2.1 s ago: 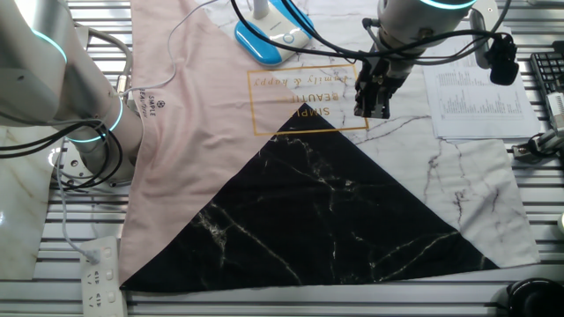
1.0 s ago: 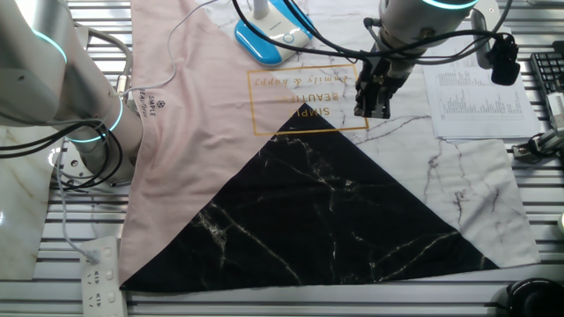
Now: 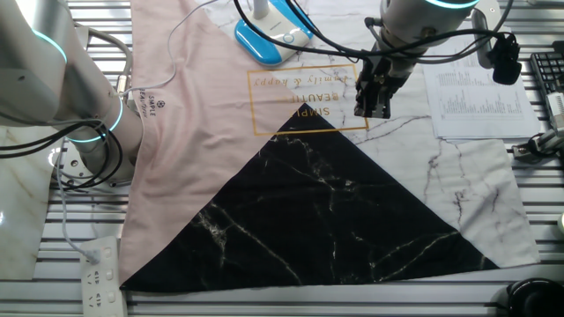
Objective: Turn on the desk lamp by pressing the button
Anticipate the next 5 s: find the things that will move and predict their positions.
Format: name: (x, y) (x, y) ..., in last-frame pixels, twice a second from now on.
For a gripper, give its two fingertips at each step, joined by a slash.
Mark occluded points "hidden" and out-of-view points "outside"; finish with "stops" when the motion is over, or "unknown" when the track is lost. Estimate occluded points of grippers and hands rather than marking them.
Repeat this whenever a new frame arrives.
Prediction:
gripper: (359, 112)/(359, 112) (359, 112)/(359, 112) (359, 112)/(359, 112) (359, 112)/(359, 112) (359, 112)/(359, 112) (359, 112)/(359, 112) (361, 111)/(361, 111) (381, 103)/(381, 103) (396, 91)/(396, 91) (392, 88)/(392, 88) (377, 94)/(377, 94)

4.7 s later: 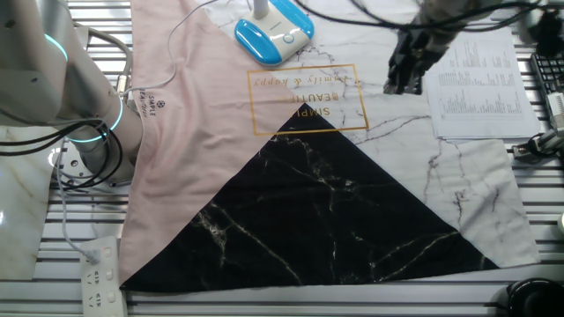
gripper: (387, 90)/(387, 90) (376, 98)/(376, 98) (374, 104)/(374, 104) (373, 105)/(373, 105) (373, 105)/(373, 105) (372, 105)/(372, 105) (372, 105)/(372, 105) (372, 105)/(372, 105) (372, 105)/(372, 105) (373, 92)/(373, 92) (374, 76)/(374, 76)

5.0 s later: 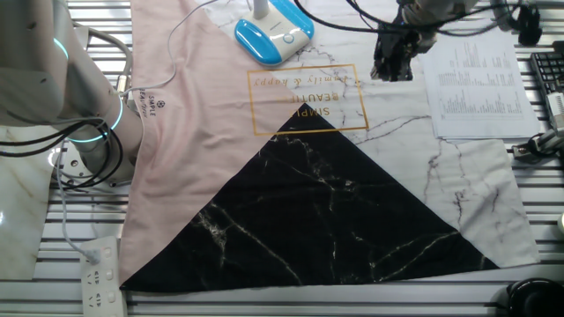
gripper: (374, 76)/(374, 76) (370, 71)/(370, 71) (365, 66)/(365, 66) (364, 64)/(364, 64) (362, 60)/(362, 60) (361, 50)/(361, 50) (362, 50)/(362, 50) (361, 50)/(361, 50) (361, 50)/(361, 50) (361, 50)/(361, 50) (353, 51)/(353, 51)

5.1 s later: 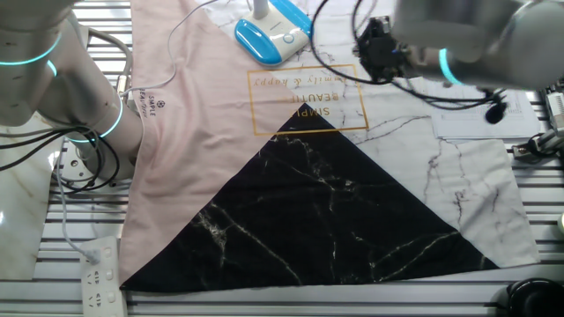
gripper: (352, 50)/(352, 50) (342, 40)/(342, 40) (335, 22)/(335, 22) (334, 16)/(334, 16) (330, 16)/(330, 16) (328, 24)/(328, 24) (328, 26)/(328, 26) (328, 26)/(328, 26) (328, 27)/(328, 27) (321, 27)/(321, 27) (315, 23)/(315, 23)

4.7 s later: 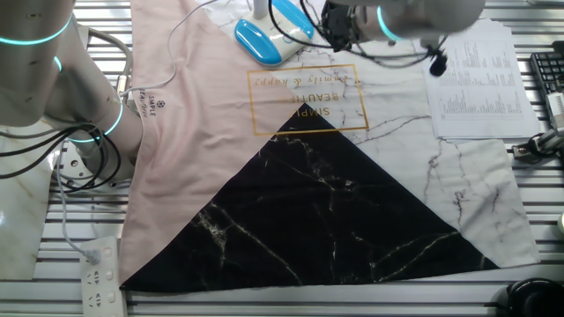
gripper: (319, 27)/(319, 27) (314, 20)/(314, 20) (311, 15)/(311, 15) (301, 20)/(301, 20) (304, 29)/(304, 29) (302, 23)/(302, 23) (301, 23)/(301, 23) (304, 24)/(304, 24) (323, 23)/(323, 23) (308, 19)/(308, 19) (297, 19)/(297, 19)

